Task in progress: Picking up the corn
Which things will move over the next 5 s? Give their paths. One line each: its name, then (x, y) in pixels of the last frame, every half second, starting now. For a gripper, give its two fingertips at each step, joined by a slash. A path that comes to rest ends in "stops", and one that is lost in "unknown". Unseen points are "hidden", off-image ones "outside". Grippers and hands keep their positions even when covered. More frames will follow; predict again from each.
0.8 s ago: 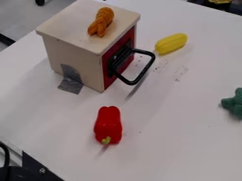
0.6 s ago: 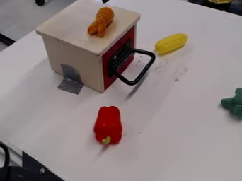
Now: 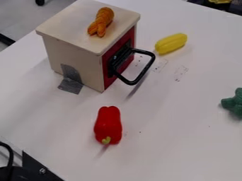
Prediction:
yellow toy corn cob: (171, 43) (172, 44) (176, 45) (180, 47) (184, 48) (185, 48) (185, 48) (185, 48) (184, 46) (176, 42) (173, 44)
black robot gripper: outside (130, 12)/(152, 19) (138, 22)/(160, 30) (147, 33)/(168, 40) (152, 37)/(173, 44) (152, 32)/(175, 39) (155, 31)/(179, 37) (164, 37)/(189, 43) (163, 55)/(187, 63) (170, 56)/(181, 60) (170, 45)/(180, 48)

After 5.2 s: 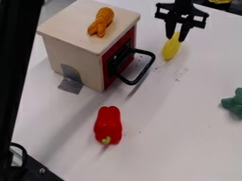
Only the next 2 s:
yellow toy corn cob: (172, 46) (173, 46) (172, 46) (181, 47) (203, 45)
black robot gripper: (169, 39)/(180, 42) (160, 43)/(182, 50) (161, 51)/(178, 57) (169, 53)/(187, 59) (191, 51)/(209, 57)

